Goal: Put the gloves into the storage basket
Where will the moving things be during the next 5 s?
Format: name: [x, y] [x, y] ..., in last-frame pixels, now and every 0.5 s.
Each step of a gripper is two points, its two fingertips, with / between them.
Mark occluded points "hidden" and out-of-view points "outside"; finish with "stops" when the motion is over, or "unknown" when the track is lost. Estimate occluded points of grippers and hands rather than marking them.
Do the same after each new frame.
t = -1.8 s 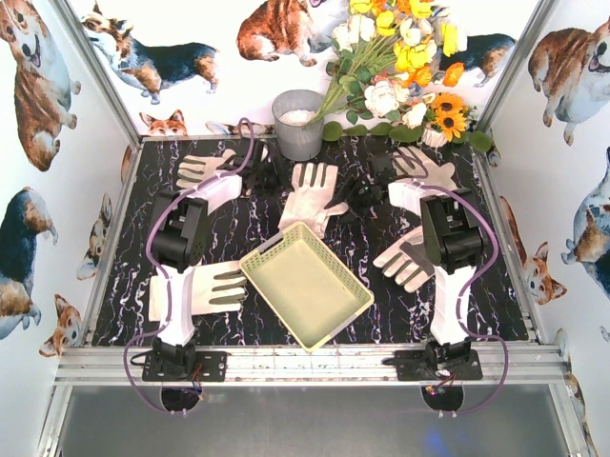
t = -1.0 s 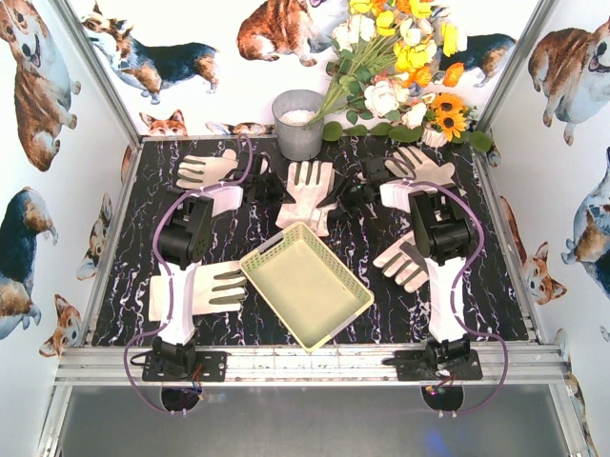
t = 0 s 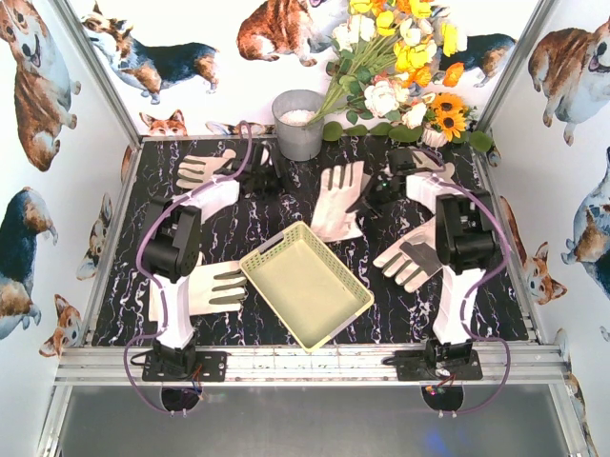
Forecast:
white glove with green-striped fingers: [339, 201] [353, 223] [356, 228] [356, 229] [356, 229] [365, 211] [358, 190] [353, 184] [354, 181] [348, 176] [344, 185]
robot's left gripper: [285, 201]/[300, 194] [328, 203]/[344, 199] [338, 223]/[353, 219] [340, 226]/[354, 222] [341, 228]/[354, 223] [330, 198]/[349, 191] [321, 203]/[336, 189] [337, 191]/[340, 175] [350, 189]/[349, 178] [348, 179]/[347, 175] [338, 186]/[338, 185]
robot's right gripper: [347, 212]/[348, 213] [363, 238]/[364, 239] [364, 238]/[365, 239] [360, 237]/[366, 244] [361, 241]/[361, 242] [368, 218]/[369, 219] [364, 204]/[365, 205] [360, 196]/[360, 197] [361, 198]/[361, 198] [361, 200]/[360, 200] [360, 209]/[360, 209]

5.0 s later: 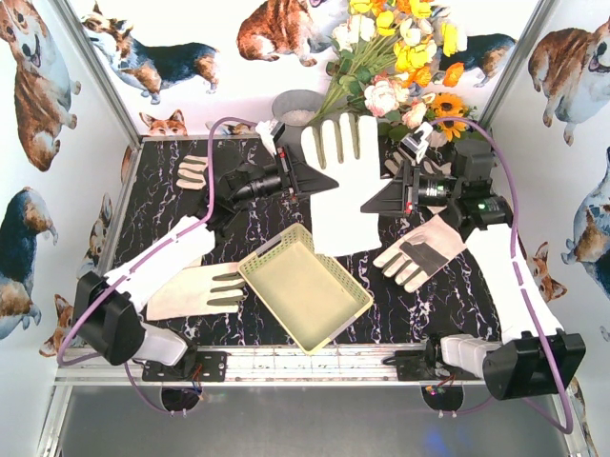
white glove with green-striped fingers: [344, 185] [308, 237] [307, 276] [306, 285] [302, 294] stops
robot's left gripper: [339, 185]/[339, 184] [300, 234]/[300, 234] [295, 276]/[295, 276] [280, 294]/[296, 288] [275, 279]/[294, 273] [273, 272]/[295, 267] [298, 263]/[317, 266] [324, 266]/[342, 277] [325, 268]/[333, 274] [326, 273]/[334, 277] [331, 278]/[332, 278]
robot's right gripper: [360, 209]/[360, 209] [326, 244]/[327, 244] [317, 278]/[319, 278] [320, 287]/[322, 287] [316, 294]/[319, 293] [315, 286]/[329, 280] [334, 285]/[349, 282] [347, 266]/[361, 267] [349, 270]/[362, 272] [349, 271]/[361, 274] [350, 276]/[362, 278]

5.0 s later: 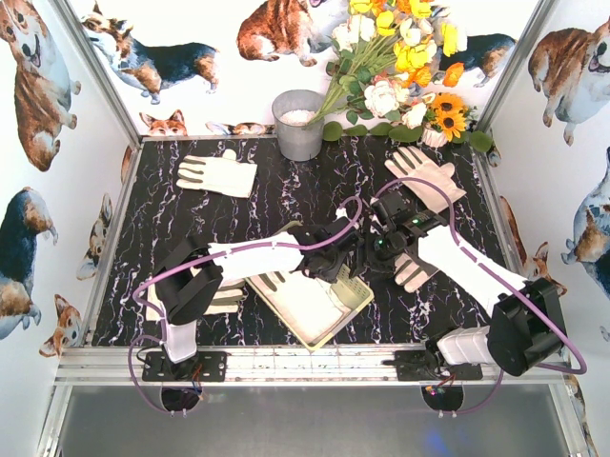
robot's left gripper: [331, 277]/[332, 278] [330, 275]/[330, 275] [331, 273]/[331, 273] [322, 263]/[337, 270] [319, 253]/[336, 264] [317, 269]/[332, 280] [313, 272]/[329, 283] [304, 227]/[331, 241] [237, 203]/[269, 204] [232, 215]/[264, 214] [236, 202]/[269, 202]
robot's right gripper: [350, 276]/[362, 278] [348, 276]/[361, 278] [348, 276]/[360, 278] [348, 274]/[360, 277] [349, 271]/[362, 274] [352, 271]/[366, 274] [352, 271]/[365, 274] [369, 245]/[384, 249] [412, 232]/[426, 242] [413, 240]/[419, 246] [410, 233]/[410, 234]

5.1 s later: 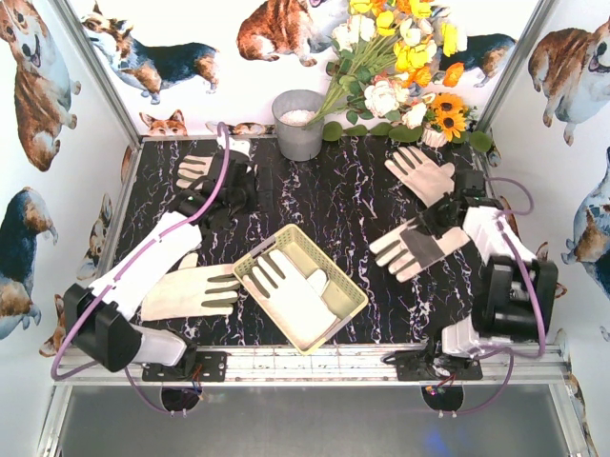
white glove with grey palm patch: [418, 245] [400, 212] [399, 197] [394, 193] [377, 206] [353, 209] [349, 224] [347, 240] [345, 252] [354, 237] [363, 227]
robot's left gripper: [241, 199]/[273, 199] [326, 196]/[353, 204] [348, 187]/[373, 201] [373, 173]/[389, 197] [374, 212]/[374, 212] [350, 219]/[350, 219] [344, 229]/[344, 229] [343, 247]/[343, 247] [340, 254]/[340, 254] [336, 227]/[344, 239] [270, 144]/[299, 151]
robot's right gripper: [411, 226]/[411, 226] [403, 199]/[403, 199] [401, 183]/[401, 184] [400, 172]/[400, 173] [398, 182]/[399, 194] [394, 197]/[413, 198] [375, 229]/[392, 200] [361, 237]/[370, 205] [357, 248]/[361, 231] [363, 240]/[363, 240] [377, 220]/[377, 220]

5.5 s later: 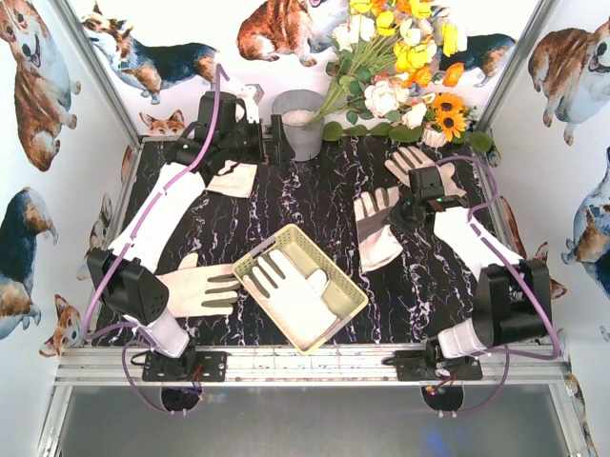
white glove with green-striped fingers: [426, 178] [426, 178] [426, 178] [426, 178] [426, 178] [425, 178] [422, 175] [419, 174] [414, 182] [394, 189] [384, 192]
robot's left gripper: [265, 150]/[294, 152] [264, 151]/[293, 152] [263, 155]/[292, 155] [257, 161]/[287, 161] [247, 172]/[278, 170] [247, 186]/[277, 179] [252, 184]/[282, 177] [266, 174]/[292, 161] [326, 185]/[341, 161] [357, 206]/[367, 177] [368, 208]/[376, 178]
robot's right gripper: [384, 222]/[384, 222] [386, 228]/[391, 232] [397, 227]/[408, 234] [428, 210]/[449, 226] [445, 215]/[456, 232] [441, 195]/[445, 207] [438, 201]/[439, 202] [436, 190]/[436, 190] [426, 180]/[426, 180] [405, 181]/[405, 181] [389, 184]/[389, 184]

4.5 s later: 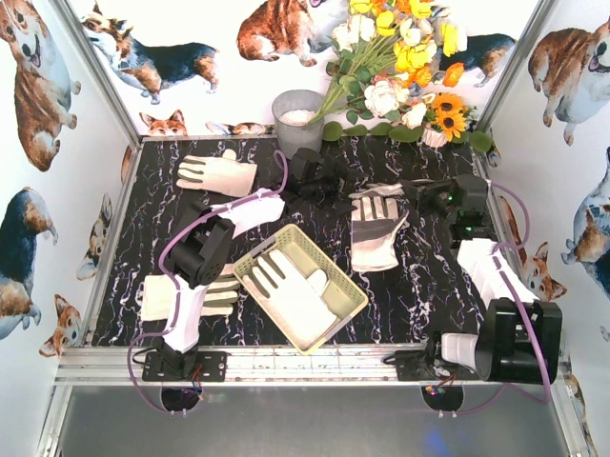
white glove with green-striped fingers: [393, 189] [384, 192] [379, 191] [372, 185] [365, 177] [360, 166] [360, 166] [359, 165] [359, 175] [370, 203] [374, 221]
robot's left gripper: [358, 206]/[368, 177] [369, 208]/[377, 178] [375, 197]/[378, 188] [375, 188]/[375, 188] [365, 166]/[365, 166] [362, 157]/[362, 157] [363, 157]/[363, 157] [361, 154]/[361, 154] [359, 160]/[359, 160] [376, 201]/[376, 201] [378, 218]/[378, 218]
robot's right gripper: [403, 182]/[403, 182] [389, 184]/[389, 184] [382, 190]/[382, 190] [382, 198]/[385, 209] [391, 187]/[398, 212] [390, 169]/[385, 198] [379, 157]/[370, 185] [380, 150]/[374, 162] [378, 159]/[378, 160] [385, 191]/[386, 191] [390, 211]/[391, 211]

